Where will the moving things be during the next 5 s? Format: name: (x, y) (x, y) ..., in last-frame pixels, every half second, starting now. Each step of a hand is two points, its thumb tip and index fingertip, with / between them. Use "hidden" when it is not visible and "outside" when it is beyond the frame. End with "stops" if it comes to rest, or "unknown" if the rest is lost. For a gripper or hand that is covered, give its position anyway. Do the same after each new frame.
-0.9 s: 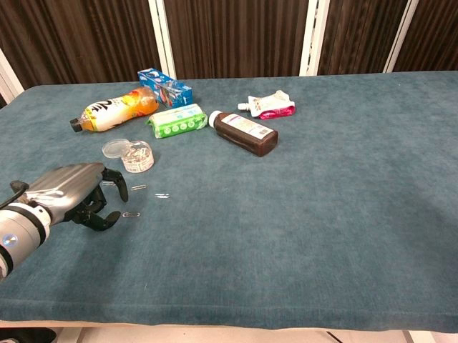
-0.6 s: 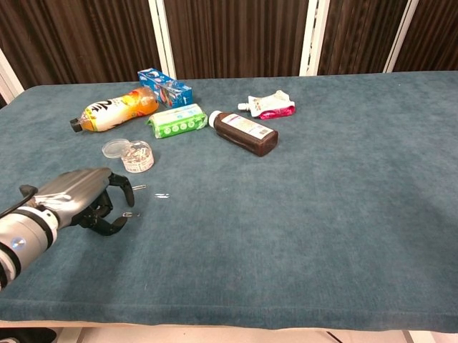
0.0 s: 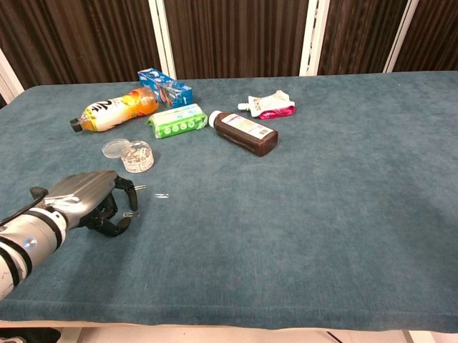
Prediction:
silver paper clip: (131, 214) (132, 215) (131, 216) (125, 214) (106, 181) (117, 148) (126, 146) (133, 148) (136, 151) stops
left robot hand: (129, 219)/(135, 209) (132, 218)/(135, 214) (131, 219)/(135, 215) (125, 216)/(127, 213) (108, 183)/(109, 179) (119, 150)/(119, 146) (127, 147)/(127, 143) (130, 150)/(131, 146) (121, 158)/(125, 145) (90, 190)/(96, 174) (81, 211)/(86, 198)

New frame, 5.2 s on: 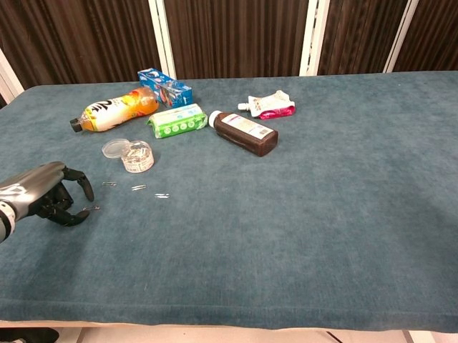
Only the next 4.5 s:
silver paper clip: (91, 208) (91, 208) (91, 208) (92, 209) (88, 206) (89, 182) (108, 132) (123, 138) (131, 146) (137, 151)
left robot hand: (88, 212)/(92, 200) (88, 213)/(91, 205) (92, 210)/(93, 206) (91, 212)/(92, 208) (88, 209)/(87, 206) (90, 184)/(88, 181) (108, 134)/(107, 131) (123, 140)/(121, 137) (131, 147)/(131, 143) (139, 147)/(140, 138)

